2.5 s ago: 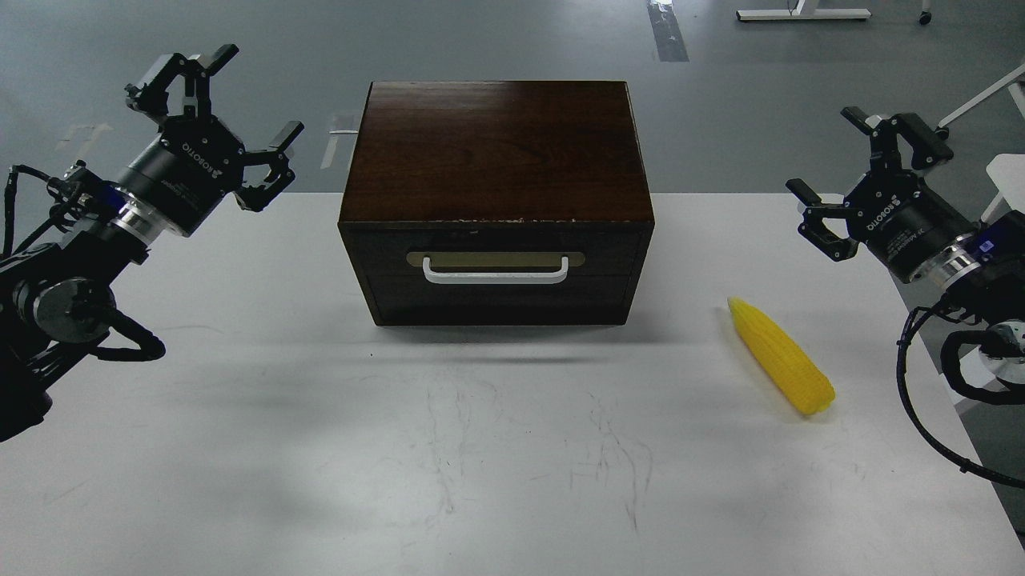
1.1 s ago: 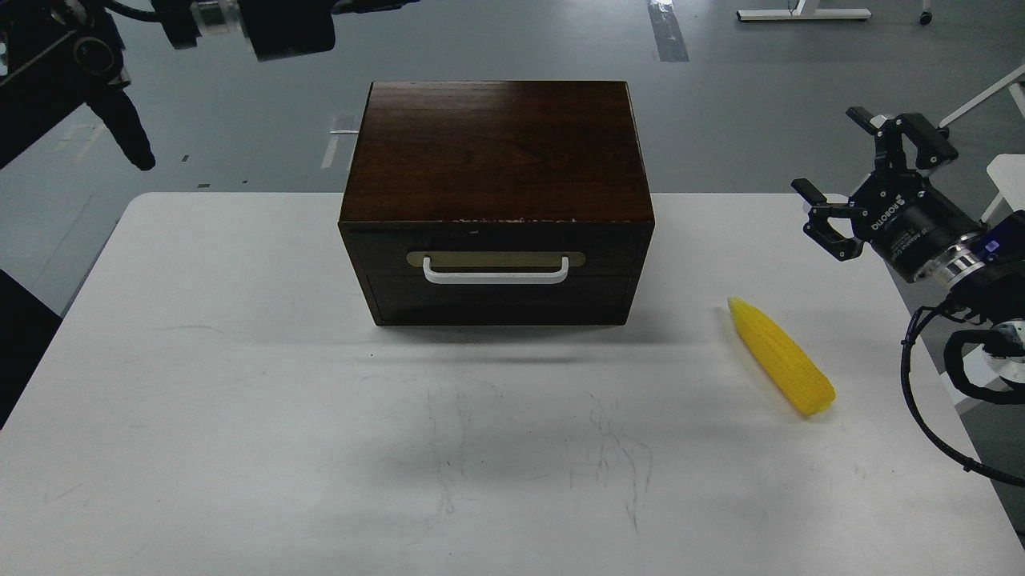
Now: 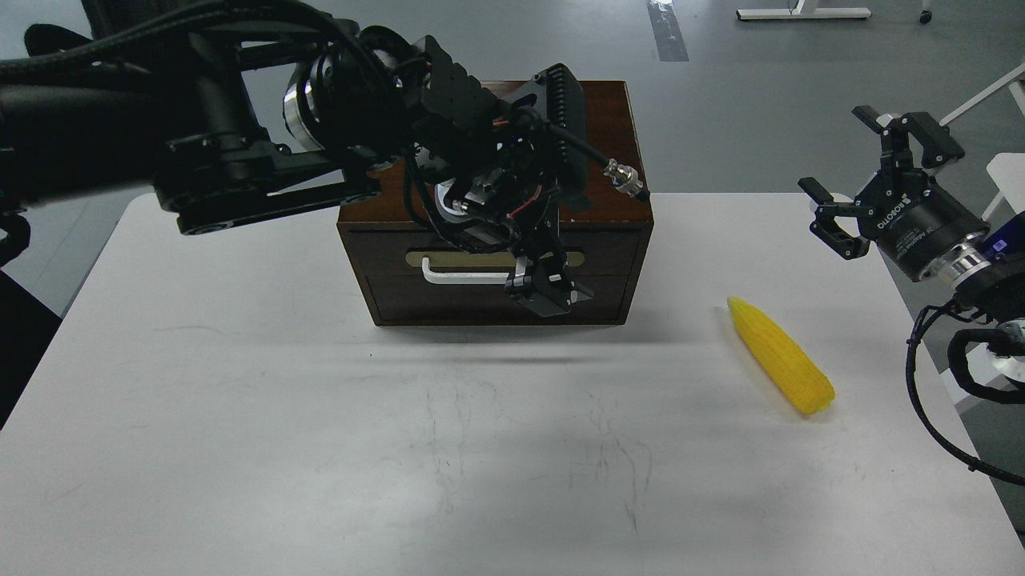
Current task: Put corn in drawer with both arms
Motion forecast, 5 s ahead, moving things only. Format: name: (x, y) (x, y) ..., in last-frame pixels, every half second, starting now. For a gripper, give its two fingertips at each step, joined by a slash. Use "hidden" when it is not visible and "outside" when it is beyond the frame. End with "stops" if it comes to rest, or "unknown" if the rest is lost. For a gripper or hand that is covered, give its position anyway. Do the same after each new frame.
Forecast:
wooden drawer with white handle: (497, 261) (497, 261) (497, 261) (497, 261) (497, 261) (497, 261) (497, 261) (497, 263) (498, 274) (498, 288) (498, 302)
robot's left gripper: (583, 286)/(578, 205) (532, 311)/(533, 234) (515, 323)/(518, 249) (506, 330)/(509, 257) (502, 332)/(506, 260) (497, 337)/(501, 265) (492, 342)/(496, 271) (491, 353)/(496, 282) (498, 391)/(511, 318) (492, 440)/(512, 363) (498, 472)/(525, 392)

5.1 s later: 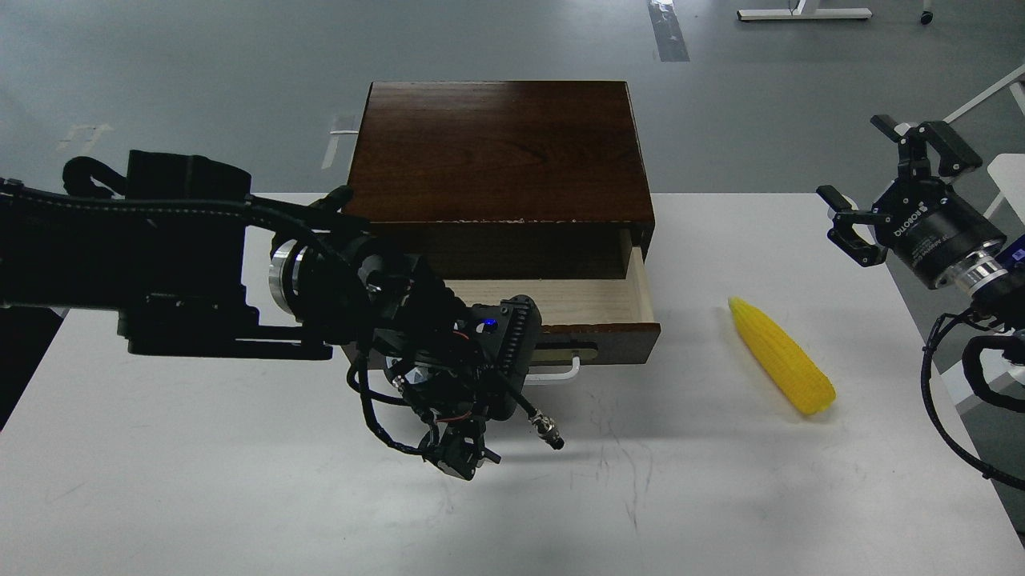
yellow corn cob: (782, 357) (782, 357) (782, 357) (782, 357) (782, 357) (782, 357) (781, 356) (780, 355) (777, 309) (706, 174) (538, 151)
robot's left gripper: (499, 471)/(525, 391) (502, 448)/(529, 368) (554, 400)/(569, 305) (676, 59)/(619, 32) outside outside/(275, 67) outside/(285, 72) outside/(286, 64) outside/(290, 64) outside/(289, 59) outside/(286, 54)
robot's right gripper: (883, 121)/(829, 185) (885, 120)/(832, 185) (897, 118)/(843, 183) (934, 108)/(876, 175) (895, 145)/(856, 210) (859, 211)/(881, 249) (796, 317)/(842, 319) (761, 356)/(795, 352) (777, 358)/(779, 357) (734, 154)/(737, 153) (514, 158)/(516, 155)

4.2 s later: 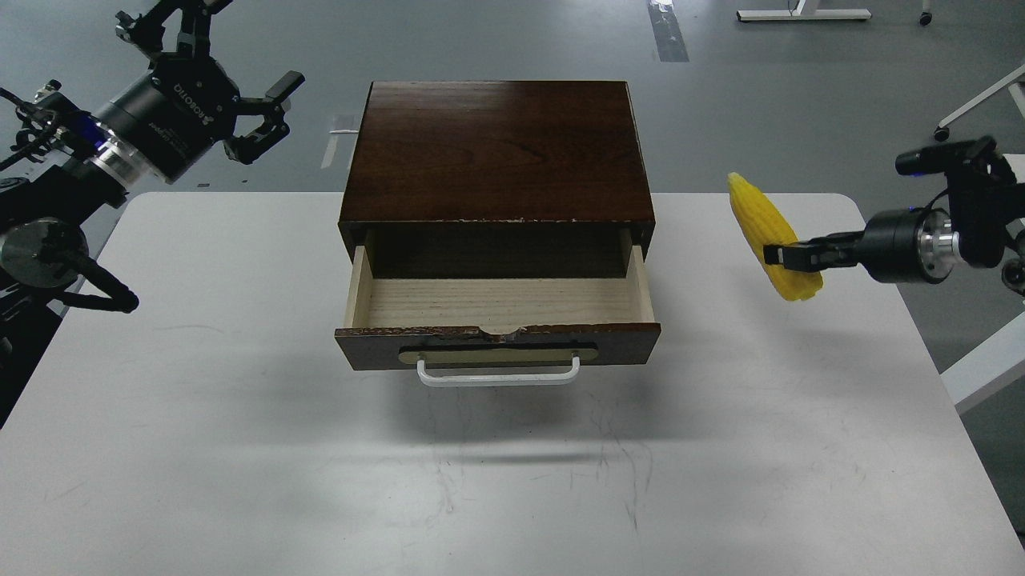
yellow corn cob: (774, 238) (643, 114) (440, 187) (444, 253) (478, 289) (499, 291) (506, 287) (509, 287) stops
robot's left gripper: outside/(290, 63) outside/(287, 54) outside/(282, 52) outside/(277, 47) outside/(277, 48) outside/(276, 48) outside/(277, 47) outside/(280, 47) outside/(280, 43) outside/(284, 43) outside/(296, 48)
robot's right gripper: (772, 270)/(775, 269) (633, 131)/(635, 129) (446, 199)/(447, 196) (472, 274)/(473, 269) (497, 311)/(500, 293) (521, 316)/(526, 287) (526, 314)/(532, 277) (523, 314)/(531, 270) (493, 276)/(504, 228) (440, 3)/outside outside

